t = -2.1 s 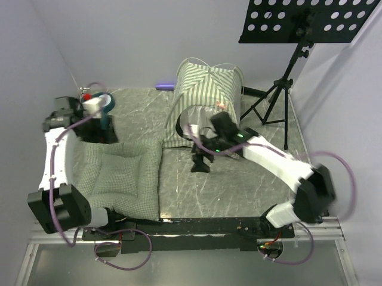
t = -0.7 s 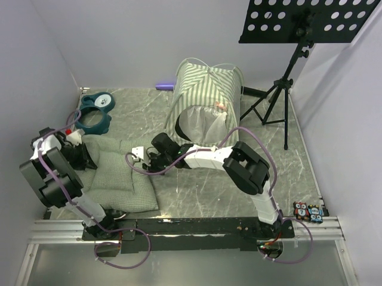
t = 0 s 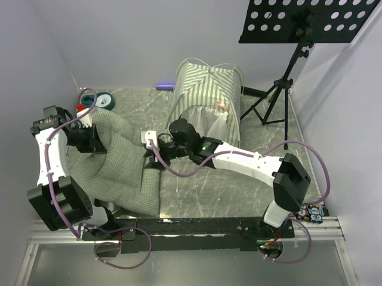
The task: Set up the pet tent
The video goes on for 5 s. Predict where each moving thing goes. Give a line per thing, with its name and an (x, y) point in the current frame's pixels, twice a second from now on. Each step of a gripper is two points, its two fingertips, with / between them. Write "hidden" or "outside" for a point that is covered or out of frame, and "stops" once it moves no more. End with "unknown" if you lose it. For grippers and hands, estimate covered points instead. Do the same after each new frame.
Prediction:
green checked cushion: (117, 164) (115, 163) (113, 159) (119, 139) (154, 141) (176, 132) (163, 120) (172, 141) (178, 150) (172, 137) (166, 139)
green striped pet tent: (206, 107) (206, 107) (205, 109) (207, 125) (208, 131) (212, 115) (192, 105) (189, 104) (186, 100) (182, 95) (182, 94)
robot's left gripper: (106, 151)/(106, 151) (103, 147)/(103, 147) (105, 143)/(105, 143) (113, 127)/(113, 128) (141, 127)/(141, 127) (176, 127)/(176, 127) (158, 117)/(158, 117) (188, 156)/(188, 156) (176, 136)/(176, 136) (171, 133)/(171, 133) (161, 125)/(170, 127)
robot's right gripper: (145, 168)/(145, 156) (152, 178)/(162, 170) (145, 167)/(145, 167) (140, 161)/(140, 161) (170, 176)/(170, 176) (190, 161)/(190, 161) (177, 149)/(177, 149) (194, 181)/(194, 181) (189, 146)/(189, 146) (179, 128)/(179, 128) (179, 129)/(179, 129)

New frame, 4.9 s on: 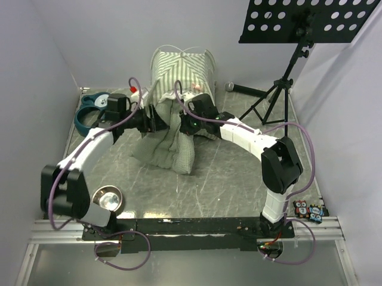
green checked cushion: (167, 139) (161, 138) (159, 136) (160, 136) (162, 133) (167, 129) (170, 127) (156, 132) (158, 127) (162, 123) (165, 128)
green striped pet tent: (182, 94) (180, 95) (179, 95) (179, 95) (179, 93) (179, 93) (179, 92) (171, 92) (173, 91) (173, 89) (172, 93)
robot's left gripper: (161, 127)/(170, 127) (159, 130)/(168, 131) (143, 122)/(155, 130) (164, 137)/(175, 145) (173, 140)/(173, 140) (168, 138)/(168, 138) (170, 138)/(170, 138) (171, 136)/(171, 136) (171, 123)/(171, 123) (176, 111)/(176, 111) (155, 105)/(165, 106)
robot's right gripper: (181, 129)/(181, 129) (176, 130)/(176, 130) (176, 129)/(176, 129) (175, 130)/(175, 130) (175, 127)/(175, 127) (198, 125)/(210, 123) (204, 127)/(213, 128) (178, 105)/(178, 105) (178, 120)/(187, 113) (183, 130)/(195, 119) (193, 138)/(208, 131)

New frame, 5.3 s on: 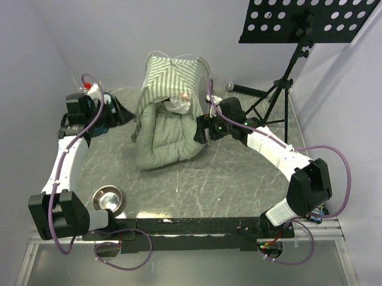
green checked cushion: (167, 133) (168, 133) (173, 118) (177, 112) (178, 108) (178, 103) (176, 104) (174, 105) (175, 108) (179, 113) (180, 113)
green striped pet tent: (172, 98) (172, 98) (177, 96) (180, 97) (181, 93) (181, 91) (179, 91) (177, 92) (176, 93) (178, 98) (179, 99)
robot's left gripper: (124, 119)/(136, 117) (135, 155)/(145, 151) (153, 114)/(153, 114) (167, 113)/(167, 113) (172, 108)/(172, 108) (172, 101)/(172, 101) (167, 98)/(167, 98) (157, 106)/(166, 107) (159, 112)/(165, 114) (167, 115)/(171, 117) (163, 113)/(171, 117)
robot's right gripper: (194, 139)/(209, 134) (194, 146)/(203, 144) (194, 128)/(194, 128) (192, 112)/(192, 112) (194, 107)/(194, 107) (192, 102)/(192, 102) (195, 96)/(195, 96) (187, 121)/(199, 111) (188, 132)/(198, 120) (190, 137)/(192, 130) (196, 133)/(197, 130)

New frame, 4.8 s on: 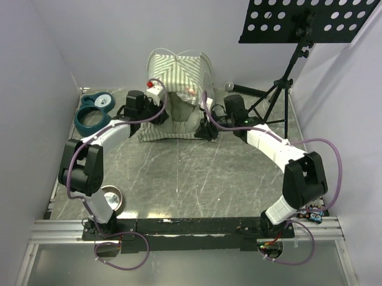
robot's left gripper: (163, 113)/(169, 116) (169, 108)/(177, 115) (192, 117)/(195, 120) (200, 119)/(204, 124) (170, 110)/(178, 120) (166, 123)/(167, 126) (155, 122)/(155, 122) (169, 106)/(174, 117) (153, 101)/(166, 112) (168, 105)/(182, 118) (182, 87)/(191, 97)
robot's right gripper: (194, 136)/(196, 132) (209, 124)/(213, 121) (206, 123)/(211, 120) (205, 118)/(205, 118) (208, 120)/(212, 118) (210, 122)/(210, 122) (210, 123)/(210, 123) (209, 122)/(210, 122) (207, 116)/(215, 112) (201, 114)/(210, 110) (202, 109)/(202, 109)

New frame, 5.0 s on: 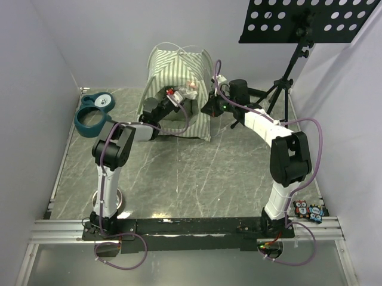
green checked cushion: (174, 108) (171, 104) (169, 96) (169, 93) (170, 90) (173, 92) (176, 99) (180, 108) (183, 117) stops
green striped pet tent: (177, 94) (176, 92) (178, 88) (176, 88) (176, 88) (178, 89) (180, 90) (182, 96) (184, 101) stops
robot's left gripper: (185, 91)/(189, 95) (188, 98)/(190, 107) (157, 100)/(169, 108) (156, 82)/(174, 88) (163, 65)/(174, 69) (179, 78)/(179, 78) (169, 72)/(169, 72) (146, 95)/(157, 106) (130, 112)/(145, 123) (107, 179)/(114, 195) (110, 190)/(110, 191)
robot's right gripper: (202, 109)/(202, 109) (205, 105)/(205, 105) (201, 101)/(201, 101) (198, 101)/(198, 101) (197, 101)/(197, 101) (200, 102)/(200, 102) (205, 102)/(205, 102) (209, 109)/(213, 107) (216, 121)/(230, 114) (217, 136)/(230, 127) (217, 136)/(231, 128)

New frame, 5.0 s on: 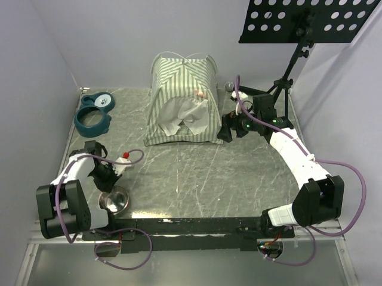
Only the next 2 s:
stainless steel bowl: (114, 200) (90, 117) (84, 113) (90, 116) (91, 116)
robot's left gripper: (110, 190)/(110, 191) (79, 115)/(79, 115) (74, 115)/(74, 115) (73, 119)/(83, 115) (74, 95)/(95, 93)
robot's right gripper: (217, 136)/(231, 128) (216, 133)/(229, 125) (214, 132)/(228, 125) (214, 130)/(227, 124) (216, 127)/(231, 120)

